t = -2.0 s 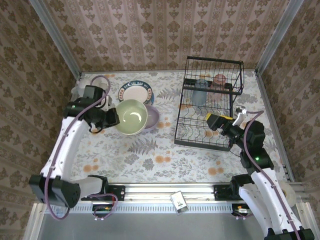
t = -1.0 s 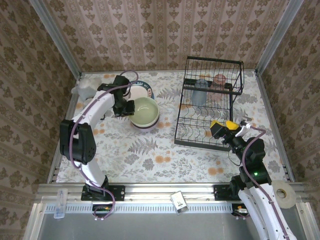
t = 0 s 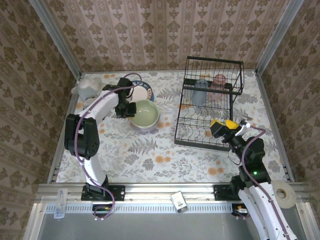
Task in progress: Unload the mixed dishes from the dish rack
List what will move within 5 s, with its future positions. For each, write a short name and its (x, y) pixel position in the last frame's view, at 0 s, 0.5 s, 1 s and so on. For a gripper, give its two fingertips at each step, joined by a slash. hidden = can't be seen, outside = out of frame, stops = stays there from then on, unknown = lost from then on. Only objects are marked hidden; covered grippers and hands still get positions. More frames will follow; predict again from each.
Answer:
robot's left gripper: (131, 117)/(132, 116) (128, 115)/(136, 114) (123, 99)/(141, 98) (158, 112)/(173, 116) (169, 129)/(181, 133) (173, 132)/(178, 133) (175, 133)/(176, 133) stops
robot's right gripper: (213, 120)/(226, 121) (213, 120)/(226, 121) (213, 119)/(226, 120) (219, 117)/(234, 119) (201, 123)/(218, 119) (197, 106)/(214, 103) (193, 97)/(210, 96) (191, 93)/(208, 93) (192, 89)/(209, 89) (194, 86)/(209, 87) (195, 86)/(206, 86)

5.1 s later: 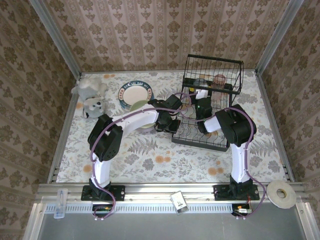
translucent blue cup: (199, 91) (198, 95) (197, 99) (198, 102) (199, 106) (201, 109) (207, 109) (213, 109) (212, 110) (207, 112) (207, 111)
robot's left gripper: (174, 132)/(174, 132) (173, 132)/(173, 132) (172, 132)/(172, 132) (172, 131)/(172, 131) (171, 130)/(173, 131) (168, 124)/(180, 126) (161, 117)/(176, 122) (161, 111)/(175, 121) (174, 105)/(183, 122) (182, 104)/(189, 121) (190, 105)/(194, 113)
robot's right gripper: (194, 87)/(205, 86) (191, 90)/(203, 89) (190, 95)/(202, 94) (189, 101)/(200, 99) (191, 105)/(203, 103) (196, 106)/(208, 105) (203, 106)/(215, 105) (212, 102)/(223, 105) (216, 100)/(221, 107) (213, 101)/(215, 109) (214, 100)/(214, 108)

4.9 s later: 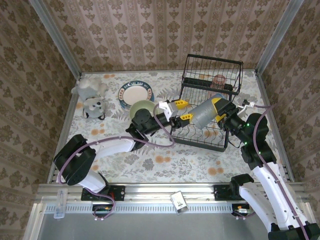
translucent blue cup: (206, 111) (208, 110) (202, 108) (175, 108) (146, 109) (117, 110) (119, 113) stops
robot's left gripper: (188, 104)/(193, 114) (194, 108)/(195, 108) (188, 107)/(189, 108) (138, 85)/(138, 85) (102, 108)/(102, 108) (107, 110)/(108, 110) (110, 111)/(111, 111) (112, 109)/(112, 109) (113, 110)/(114, 110) (109, 109)/(116, 108) (106, 84)/(126, 86)
robot's right gripper: (214, 100)/(214, 108) (215, 100)/(214, 108) (215, 96)/(215, 108) (222, 99)/(228, 107) (221, 95)/(237, 103) (225, 99)/(241, 105) (222, 103)/(239, 108) (217, 105)/(233, 109) (216, 106)/(232, 110) (216, 106)/(232, 110) (218, 93)/(235, 98)

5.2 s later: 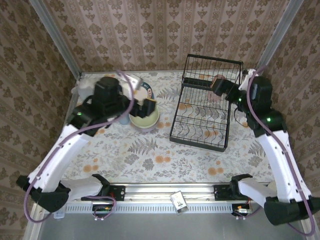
translucent pink cup: (217, 89) (217, 89) (217, 89) (217, 89) (214, 91) (210, 94) (211, 95) (212, 98) (212, 100) stops
black wire dish rack: (206, 102) (206, 102) (206, 102) (206, 102) (203, 105) (200, 108) (200, 109) (201, 112) (200, 114) (199, 115) (198, 116)
robot's left gripper: (137, 92)/(154, 102) (192, 123)/(199, 137) (201, 137)/(200, 149) (202, 144)/(201, 147) (199, 147)/(199, 148) (193, 153)/(193, 154) (194, 154)/(194, 154) (191, 159)/(191, 159) (189, 160)/(189, 160) (189, 159)/(189, 161) (192, 146)/(188, 164)
robot's right gripper: (218, 82)/(234, 89) (241, 67)/(252, 79) (249, 76)/(257, 90) (248, 79)/(255, 93) (248, 78)/(255, 94) (247, 82)/(253, 99) (243, 80)/(248, 96) (244, 82)/(247, 98) (245, 74)/(245, 90) (238, 71)/(238, 86) (228, 67)/(229, 81)

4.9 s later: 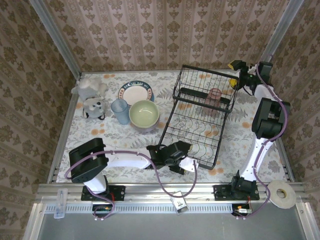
translucent pink cup: (212, 102) (212, 102) (212, 102) (212, 102) (212, 102) (212, 103) (210, 103) (209, 104) (207, 106) (204, 110) (202, 112)
black wire dish rack: (198, 116) (198, 116) (198, 116) (198, 116) (198, 116) (198, 116) (198, 116) (198, 117) (197, 119) (195, 124) (194, 126)
robot's left gripper: (190, 149)/(186, 166) (194, 140)/(194, 160) (189, 123)/(196, 142) (190, 121)/(199, 137) (196, 112)/(206, 125) (199, 103)/(211, 114) (202, 100)/(214, 110) (205, 98)/(217, 107) (204, 100)/(214, 106) (202, 106)/(211, 114) (203, 105)/(211, 114)
robot's right gripper: (229, 65)/(230, 79) (233, 61)/(230, 74) (225, 64)/(223, 78) (216, 70)/(214, 84) (214, 78)/(213, 91) (213, 79)/(212, 93) (212, 81)/(211, 95) (211, 83)/(210, 96) (213, 83)/(212, 97) (221, 75)/(220, 89) (232, 65)/(231, 79)

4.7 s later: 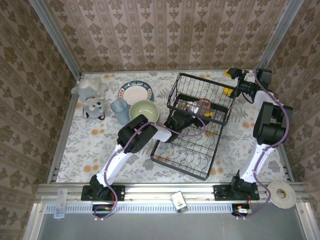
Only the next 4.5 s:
translucent pink cup: (202, 112) (202, 112) (202, 112) (202, 112) (202, 112) (202, 113) (202, 116) (202, 118) stops
black wire dish rack: (194, 125) (193, 127) (193, 127) (193, 127) (193, 128) (193, 128) (195, 125) (197, 121) (202, 116) (211, 109)
robot's left gripper: (203, 105)/(211, 113) (202, 105)/(211, 114) (201, 104)/(210, 113) (201, 104)/(210, 113) (201, 104)/(210, 113) (202, 105)/(211, 114) (203, 107)/(212, 116) (205, 111)/(212, 119) (204, 114)/(211, 123) (203, 114)/(209, 123)
robot's right gripper: (224, 73)/(223, 87) (231, 69)/(230, 83) (242, 68)/(248, 80) (243, 87)/(252, 95) (228, 103)/(238, 109) (231, 109)/(232, 109) (231, 105)/(231, 105) (232, 101)/(232, 101) (241, 95)/(241, 95) (248, 90)/(249, 90)

